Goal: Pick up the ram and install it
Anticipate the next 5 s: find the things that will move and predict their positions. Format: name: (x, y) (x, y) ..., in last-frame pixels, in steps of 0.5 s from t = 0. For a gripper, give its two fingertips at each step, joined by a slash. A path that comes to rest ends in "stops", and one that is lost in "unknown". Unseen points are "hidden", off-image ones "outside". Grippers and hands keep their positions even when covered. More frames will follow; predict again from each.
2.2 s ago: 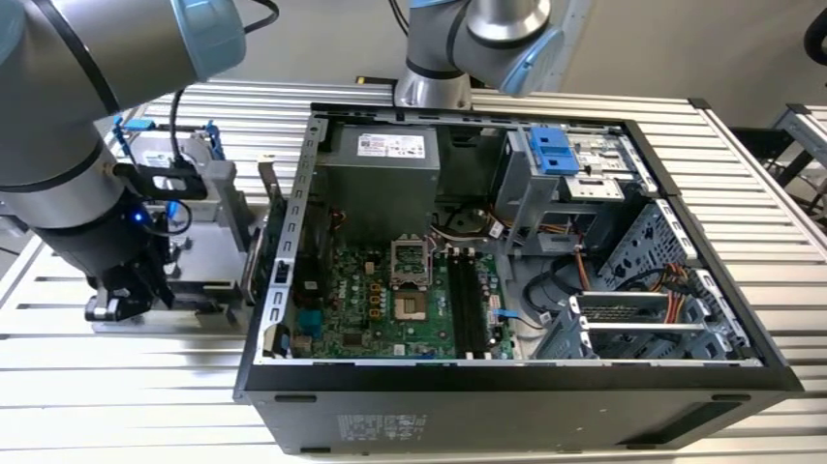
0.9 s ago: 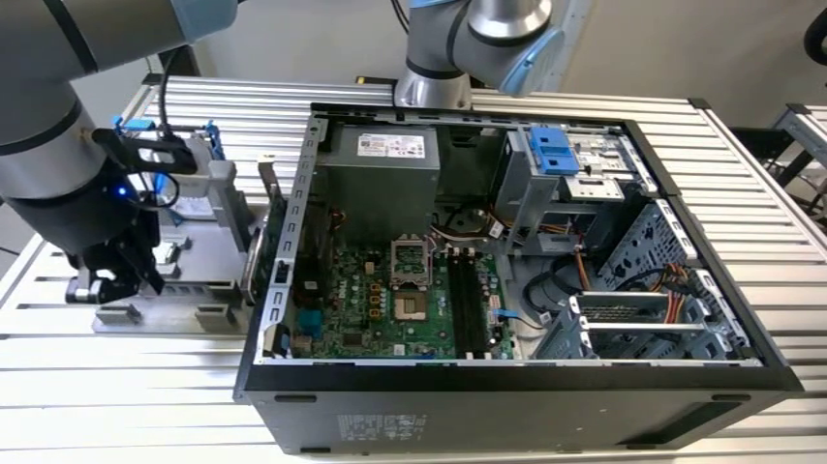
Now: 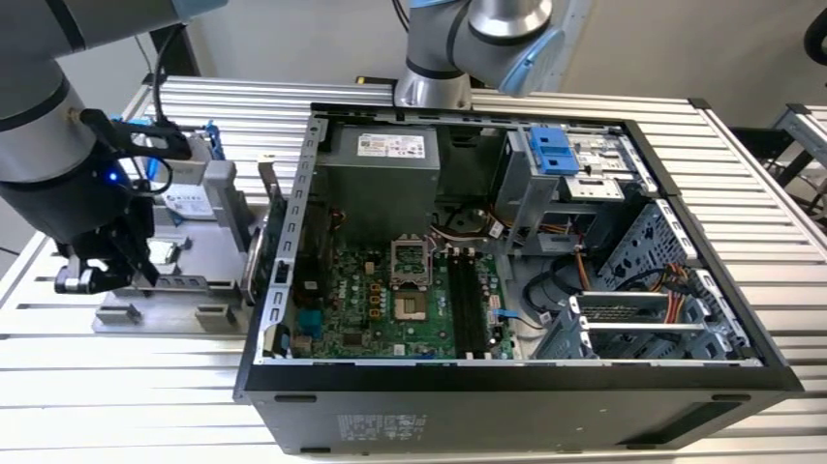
RAM stick: (146, 280) (143, 275) (140, 271) (136, 266) (131, 259) (126, 253) (121, 247) (116, 241) (111, 235) stops
gripper: (146, 280)/(146, 280) (143, 276)/(143, 276) (139, 270)/(139, 270) (135, 265)/(135, 265) (131, 259)/(131, 259) (126, 252)/(126, 252) (122, 246)/(122, 246) (118, 239)/(118, 239) (114, 233)/(114, 233) stops

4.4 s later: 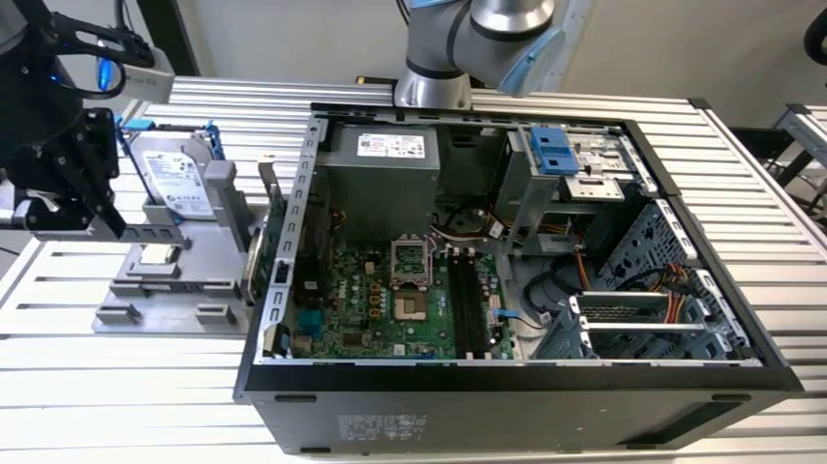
RAM stick: (109, 232) (108, 231) (104, 227) (97, 219) (90, 211) (84, 203) (79, 196) (75, 190) (74, 189) (76, 188) (86, 188)
gripper: (111, 230)/(111, 230) (111, 229)/(111, 229) (109, 226)/(109, 226) (102, 216)/(102, 216) (95, 207)/(95, 207) (90, 199)/(90, 199) (85, 191)/(85, 191) (80, 185)/(80, 185) (79, 184)/(79, 184) (80, 183)/(80, 183) (90, 184)/(90, 184)

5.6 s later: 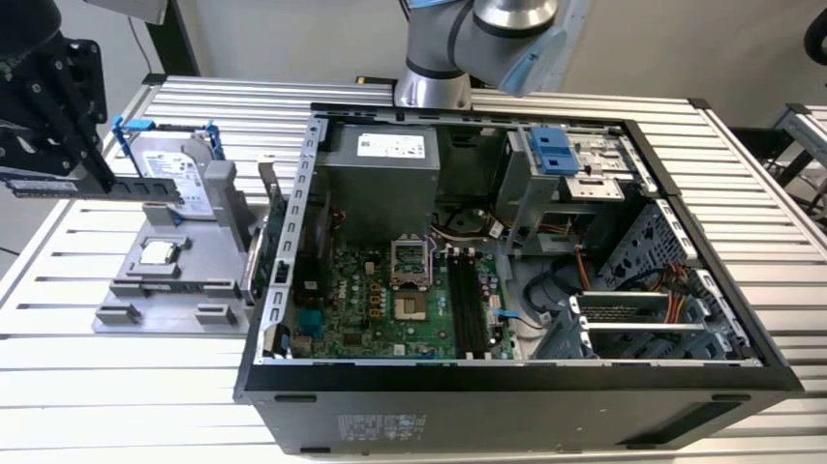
RAM stick: (94, 188) (95, 188) (95, 188) (98, 186) (107, 186) (125, 186) (147, 186) (171, 187) (193, 187) (211, 187) (225, 187)
gripper: (100, 184)/(100, 184) (101, 184)/(101, 184) (101, 183)/(101, 183) (101, 182)/(101, 182) (113, 182)/(113, 182) (135, 182)/(135, 182) (159, 183)/(159, 183) (183, 183)/(183, 183) (206, 184)/(206, 184) (224, 184)/(224, 184) (240, 184)/(240, 184)

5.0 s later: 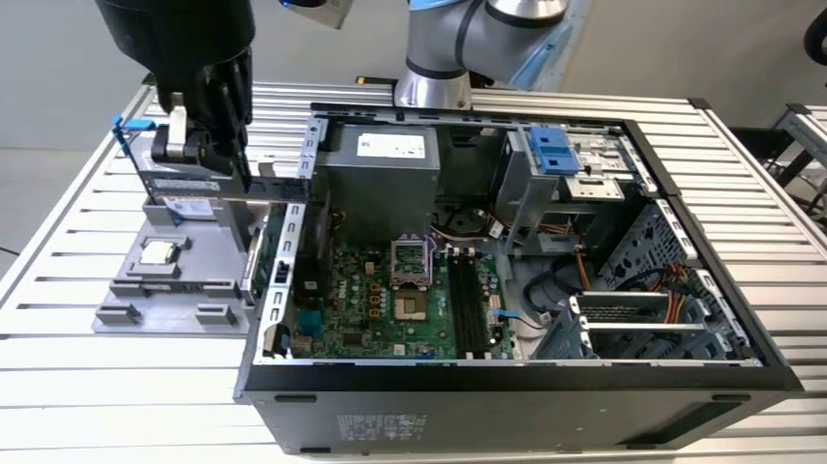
RAM stick: (225, 187) (238, 187) (252, 187) (266, 188) (279, 188) (291, 188) (303, 188) (314, 188) (326, 188) (335, 188) (338, 188)
gripper: (240, 184)/(240, 184) (253, 185)/(253, 185) (266, 185)/(266, 185) (277, 185)/(277, 185) (288, 185)/(288, 185) (300, 185)/(300, 185) (312, 186)/(312, 186) (323, 186)/(323, 186) (335, 186)/(335, 186) (345, 186)/(345, 186) (350, 186)/(350, 186)

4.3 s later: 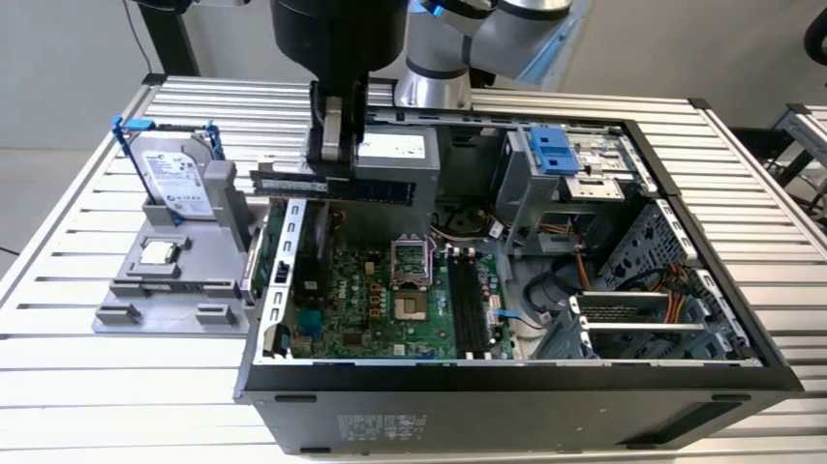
RAM stick: (333, 188) (337, 188) (340, 188) (345, 188) (353, 188) (368, 188) (385, 188) (387, 188) (388, 188) (389, 188) (399, 188)
gripper: (341, 186)/(341, 186) (349, 186)/(349, 186) (350, 186)/(350, 186) (352, 186)/(352, 186) (361, 187)/(361, 187) (384, 187)/(384, 187) (392, 187)/(392, 187) (396, 187)/(396, 187) (396, 187)/(396, 187) stops

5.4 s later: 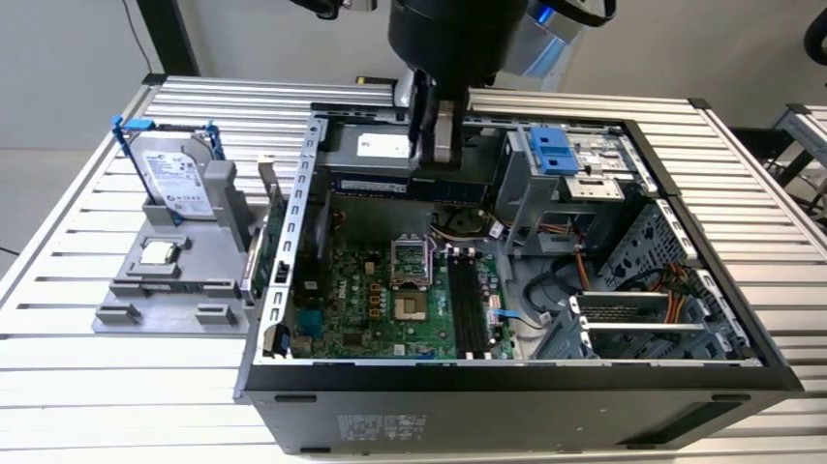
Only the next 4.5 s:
RAM stick: (410, 188) (433, 189) (449, 190) (455, 190) (461, 190) (467, 190) (473, 191) (486, 190) (500, 189) (513, 188)
gripper: (416, 188)/(416, 188) (438, 188)/(438, 188) (460, 188)/(460, 188) (475, 189)/(475, 189) (480, 189)/(480, 189) (480, 189)/(480, 189) (481, 189)/(481, 189) (488, 189)/(488, 189) (504, 189)/(504, 189) (519, 189)/(519, 189)

